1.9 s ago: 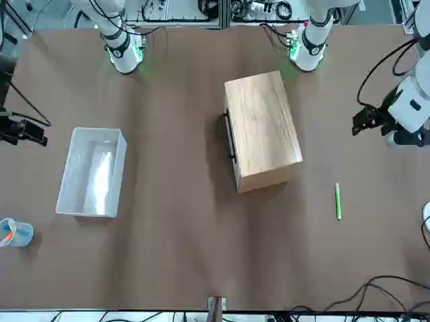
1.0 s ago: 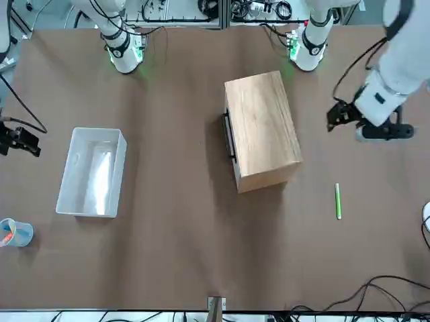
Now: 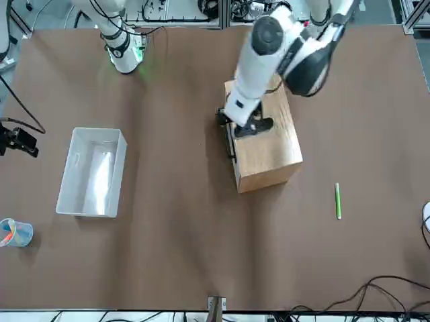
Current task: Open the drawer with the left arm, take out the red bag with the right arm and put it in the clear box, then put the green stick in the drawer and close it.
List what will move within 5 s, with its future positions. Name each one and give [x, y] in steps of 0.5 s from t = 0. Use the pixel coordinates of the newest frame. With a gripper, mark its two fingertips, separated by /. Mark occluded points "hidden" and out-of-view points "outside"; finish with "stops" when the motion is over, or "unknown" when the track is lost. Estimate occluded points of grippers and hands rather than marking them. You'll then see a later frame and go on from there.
wooden drawer with black handle: [254, 135] [254, 135] [254, 135] [254, 135] [252, 136] [244, 137] [233, 139] [230, 140] stops
left gripper: [36, 157]/[38, 151] [41, 158]/[43, 152] [47, 160]/[49, 154] [48, 160]/[50, 154] [48, 161]/[50, 155] [49, 161]/[51, 155] [50, 161]/[52, 155] [51, 164]/[53, 158] [51, 164]/[53, 158] [53, 166]/[56, 160] [66, 168]/[69, 162]
right gripper: [221, 126]/[218, 119] [222, 132]/[220, 125] [223, 138]/[222, 132] [225, 140]/[224, 134] [224, 140]/[222, 134] [217, 141]/[215, 135] [207, 142]/[206, 136] [203, 143]/[202, 137] stops

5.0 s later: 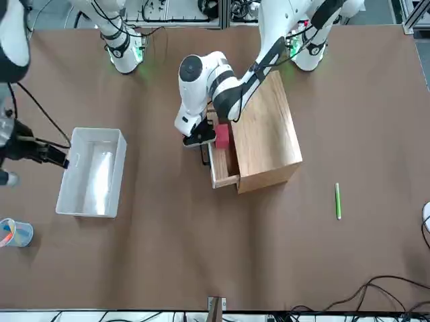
left gripper: [66, 168]/[69, 162] [83, 172]/[86, 166] [97, 176]/[101, 170] [101, 178]/[103, 172] [110, 178]/[113, 172] [127, 178]/[132, 172] [175, 167]/[180, 162] [211, 153]/[215, 150] [217, 148]/[222, 147] [215, 144]/[225, 145] [213, 143]/[224, 145]
right gripper: [202, 144]/[201, 138] [199, 144]/[198, 138] [179, 146]/[173, 140] [172, 155]/[168, 147] [187, 157]/[181, 150] [245, 169]/[238, 163] [299, 193]/[295, 186] [331, 205]/[328, 197] [339, 210]/[338, 203] [336, 203]/[339, 199] [337, 201]/[341, 198]

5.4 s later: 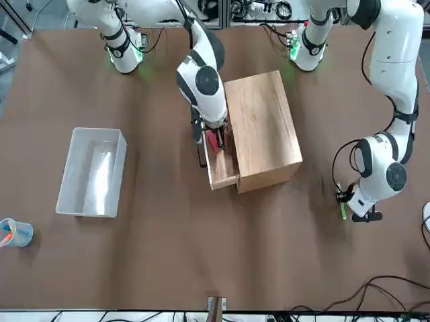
wooden drawer with black handle: [227, 140] [227, 140] [227, 140] [227, 140] [227, 140] [227, 140] [227, 140] [227, 140] [227, 140] [232, 139] [244, 137]
red bag: [214, 140] [194, 129] [141, 157] [95, 180] [83, 185] [93, 183] [100, 182] stops
green stick: [341, 201] [350, 204] [333, 192] [307, 177] [256, 153] [233, 146] [215, 141] [212, 146] [211, 146] [211, 146] hidden
left gripper: [212, 144]/[222, 146] [195, 134]/[205, 135] [144, 162]/[151, 158] [100, 184]/[105, 177] [88, 186]/[91, 179] [93, 186]/[96, 179] [106, 184]/[110, 176] [152, 172]/[157, 164] [170, 168]/[174, 160] [184, 161]/[188, 154] [204, 149]/[208, 143]
right gripper: [339, 201]/[343, 199] [347, 202]/[352, 201] [329, 189]/[335, 188] [304, 174]/[309, 172] [253, 150]/[258, 149] [230, 144]/[235, 143] [211, 140]/[217, 138] [212, 142]/[220, 141] [262, 143]/[264, 137] [310, 141]/[307, 133] [337, 137]/[335, 129]

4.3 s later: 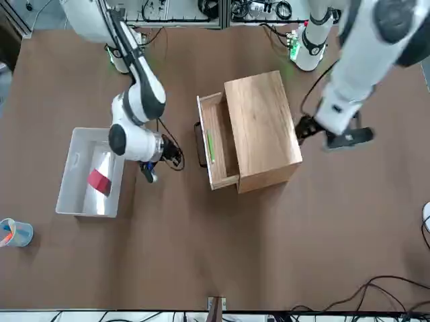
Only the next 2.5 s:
wooden drawer with black handle: [227, 140] [239, 138] [252, 136] stops
left gripper: [176, 166]/[180, 158] [196, 154]/[200, 147] [216, 141]/[220, 136] [206, 154]/[211, 150] [149, 175]/[155, 169] [84, 179]/[88, 172]
right gripper: [299, 143]/[296, 134] [326, 139]/[324, 130] [353, 135]/[352, 126] [363, 141]/[362, 132] [361, 140]/[361, 131] [359, 139]/[359, 130]

